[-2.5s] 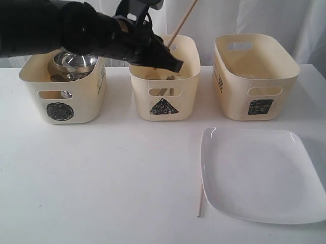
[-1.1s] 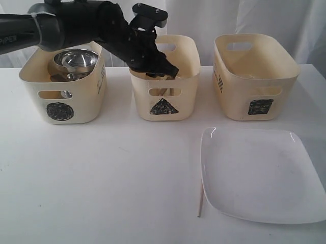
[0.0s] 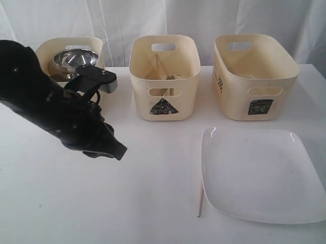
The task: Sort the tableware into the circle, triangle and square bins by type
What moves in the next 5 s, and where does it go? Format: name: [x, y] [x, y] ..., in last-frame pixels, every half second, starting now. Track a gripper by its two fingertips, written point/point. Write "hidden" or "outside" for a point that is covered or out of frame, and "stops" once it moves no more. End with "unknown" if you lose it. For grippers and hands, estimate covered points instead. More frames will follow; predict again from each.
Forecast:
robot's left gripper: [103, 147]/[117, 154] [100, 152]/[114, 160] [144, 145]/[159, 151] [166, 185]/[182, 192] [173, 186]/[189, 194] [171, 200]/[200, 215] [178, 200]/[207, 215] [182, 207]/[212, 223] [186, 209]/[213, 223] [164, 210]/[176, 219] [169, 204]/[190, 219]

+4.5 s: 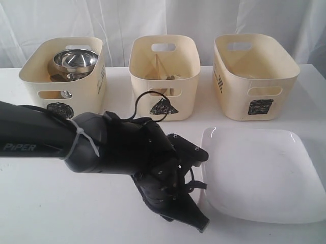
wooden chopstick: [203, 181] hidden hidden hidden hidden hidden hidden [190, 166] stops
robot's left gripper: [164, 210]/[176, 219] [169, 204]/[190, 219] [185, 205]/[210, 220] [187, 211]/[212, 225] [188, 209]/[213, 223] [186, 210]/[210, 224] [164, 195]/[186, 207] [149, 179]/[170, 190] [160, 160]/[176, 178] [161, 172]/[177, 188] [225, 165]/[245, 176]

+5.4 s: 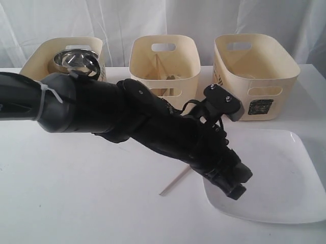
wooden chopstick: [190, 166] [190, 166] [190, 166] [190, 166] [190, 166] [190, 166] [190, 166] [190, 166] [189, 167] [187, 170] [180, 172]
robot's left gripper: [238, 166]/[255, 184] [218, 194]/[229, 216] [150, 159]/[167, 172] [160, 156]/[177, 170] [163, 157]/[180, 172] [159, 157]/[186, 180] [154, 177]/[179, 202] [160, 168]/[182, 192] [165, 172]/[188, 193] [172, 176]/[189, 190] [168, 182]/[172, 185]

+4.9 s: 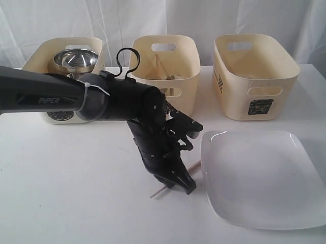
wooden chopstick: [185, 172] [156, 169] [145, 141] [161, 73] [169, 30] [174, 33] [160, 63] [155, 72] stops
robot's left gripper: [171, 185]/[175, 188] [136, 178]/[140, 181] [121, 151]/[125, 154] [137, 89]/[141, 92] [159, 48]/[163, 49] [167, 53]/[170, 55] [156, 60]/[173, 68] [135, 70]/[156, 78] [77, 116]/[101, 125] [9, 200]/[31, 219] outside/[16, 237]

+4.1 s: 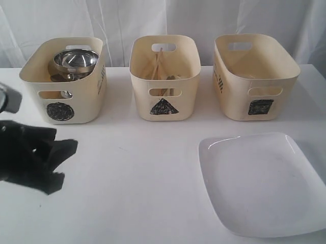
robot's left gripper: [56, 133]/[80, 144] [6, 218]/[28, 238] outside/[14, 239] outside/[5, 234] outside/[3, 231] outside/[3, 231] outside/[3, 231] outside outside stops
robot's right gripper: outside outside outside outside outside outside outside outside outside outside [317, 155]/outside

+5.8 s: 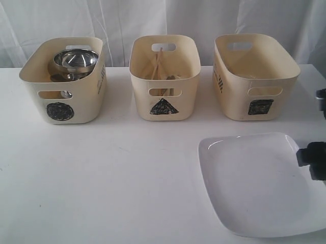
white square plate: [264, 185] [264, 185] [264, 185] [264, 185] [262, 184] [258, 182] [241, 179] [231, 170] [234, 142] [254, 92] [283, 38]
robot's right gripper: [317, 177]/outside outside [312, 199]/outside [312, 204]/outside [297, 207]/outside [293, 205]/[324, 223] [300, 211]/[310, 217] [295, 174]/[297, 176] [300, 134]/[303, 136] [321, 99]/[323, 101] outside

